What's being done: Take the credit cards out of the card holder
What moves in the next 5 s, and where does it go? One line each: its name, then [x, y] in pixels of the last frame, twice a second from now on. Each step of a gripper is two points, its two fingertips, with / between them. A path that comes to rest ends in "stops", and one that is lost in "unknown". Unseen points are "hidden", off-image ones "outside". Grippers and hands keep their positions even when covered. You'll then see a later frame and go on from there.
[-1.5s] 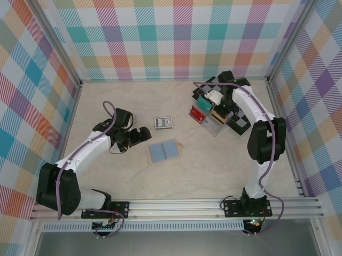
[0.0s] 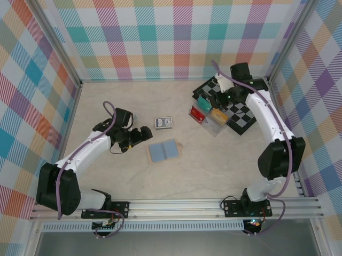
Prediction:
robot's left gripper: [132, 140]/[148, 143] [137, 144]/[151, 145] [143, 148]/[153, 147] [148, 151]/[152, 150] [151, 153]/[153, 153] [156, 152]/[156, 152] [159, 150]/[159, 150] [157, 145]/[157, 145] [146, 137]/[156, 142] [113, 118]/[132, 126] [94, 129]/[115, 134]
robot's right gripper: [215, 100]/[223, 97] [191, 118]/[198, 118] [165, 142]/[174, 140] [165, 147]/[174, 144] [166, 148]/[174, 145] [167, 147]/[171, 146] [167, 148]/[170, 147] [167, 145]/[173, 145] [174, 126]/[189, 124] [221, 107]/[243, 110] [238, 120]/[259, 124]

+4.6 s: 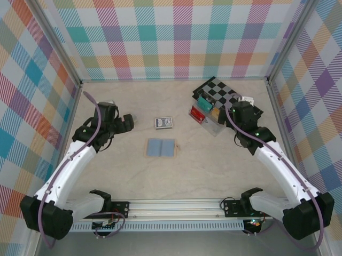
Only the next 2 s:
robot's left gripper: [106, 119]/[127, 126] [95, 130]/[115, 134] [102, 130]/[120, 135] [104, 125]/[122, 130] [106, 125]/[123, 130]
robot's right gripper: [228, 109]/[250, 113] [238, 122]/[259, 126] [231, 126]/[250, 128] [228, 121]/[247, 121] [228, 121]/[247, 122]

